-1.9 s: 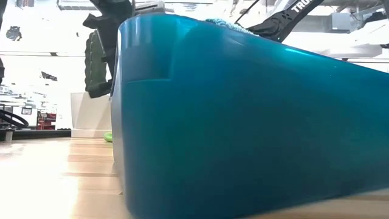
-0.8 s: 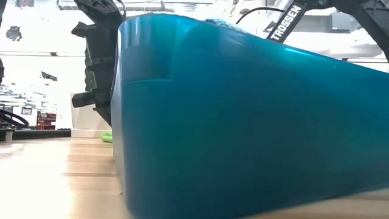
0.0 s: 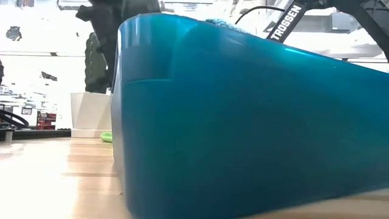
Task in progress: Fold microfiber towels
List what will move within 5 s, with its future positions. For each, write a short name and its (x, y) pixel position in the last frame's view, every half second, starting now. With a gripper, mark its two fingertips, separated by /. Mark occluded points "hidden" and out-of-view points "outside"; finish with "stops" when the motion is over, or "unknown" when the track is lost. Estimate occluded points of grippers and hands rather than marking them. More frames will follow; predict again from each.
left gripper: (126, 118)/(140, 114) (128, 128)/(141, 124) (129, 130)/(142, 127) (121, 104)/(136, 102) (127, 129)/(143, 124) (124, 139)/(140, 134) (124, 123)/(139, 119) (101, 122)/(117, 124) (100, 139)/(117, 139) (120, 135)/(125, 134) (138, 116)/(143, 114)
right gripper: (234, 139)/(225, 136) (231, 135)/(222, 132) (234, 140)/(225, 137) (234, 140)/(225, 137) (233, 138)/(224, 135) (231, 134)/(222, 131) (229, 136)/(221, 133) (221, 137)/(216, 135) (220, 137)/(215, 135) (220, 136)/(215, 134) (218, 129)/(213, 127)

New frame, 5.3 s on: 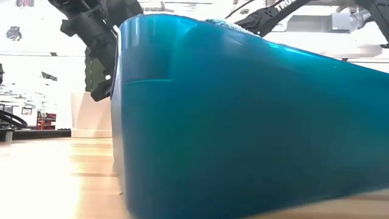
left gripper: (145, 110)/(150, 108) (157, 120)/(162, 119) (168, 122)/(173, 121) (170, 118)/(175, 116) (169, 112)/(174, 110) (153, 114)/(158, 113) (149, 130)/(154, 128) (141, 135)/(146, 133) (142, 121)/(146, 119) (147, 118)/(152, 116) (147, 124)/(152, 122)
right gripper: (216, 122)/(211, 119) (216, 119)/(211, 116) (226, 125)/(221, 123) (231, 128)/(226, 125) (234, 129)/(229, 127) (234, 133)/(229, 130) stops

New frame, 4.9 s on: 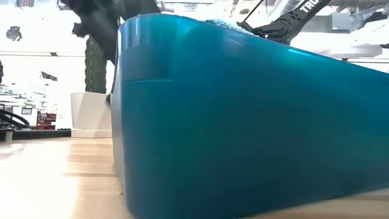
green microfiber towel: hidden hidden hidden (173, 140) (173, 140) (173, 140) (173, 140) hidden hidden (134, 49) (117, 29)
left gripper: (148, 122)/(153, 120) (140, 131)/(145, 129) (133, 137)/(141, 134) (130, 119)/(143, 116) (125, 108)/(140, 105) (118, 103)/(131, 102) (110, 84)/(119, 82) (107, 58)/(112, 56) (106, 59)/(110, 56) stops
right gripper: (234, 133)/(229, 130) (234, 133)/(229, 130) (234, 133)/(228, 131) (223, 132)/(213, 129) (207, 134)/(194, 131) (198, 138)/(189, 135) (197, 122)/(192, 120) (201, 97)/(196, 95) outside outside outside

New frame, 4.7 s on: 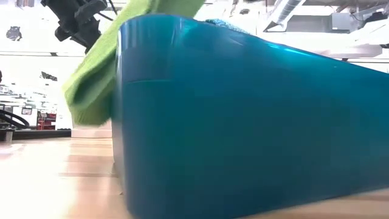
green microfiber towel: (134, 49) (106, 15) (125, 30) (182, 38) (244, 34) (258, 45) (255, 55) stops
left gripper: (103, 60)/(108, 57) (103, 60)/(108, 57) (104, 59)/(109, 57) (105, 58)/(110, 55) (106, 56)/(111, 54) (106, 56)/(111, 54) outside outside outside (89, 27)/(86, 24) (93, 45)/(91, 41)
right gripper: outside outside outside outside (310, 4)/(309, 1) (283, 17)/(292, 5) outside outside outside (301, 49)/(308, 32) (304, 51)/(308, 34)

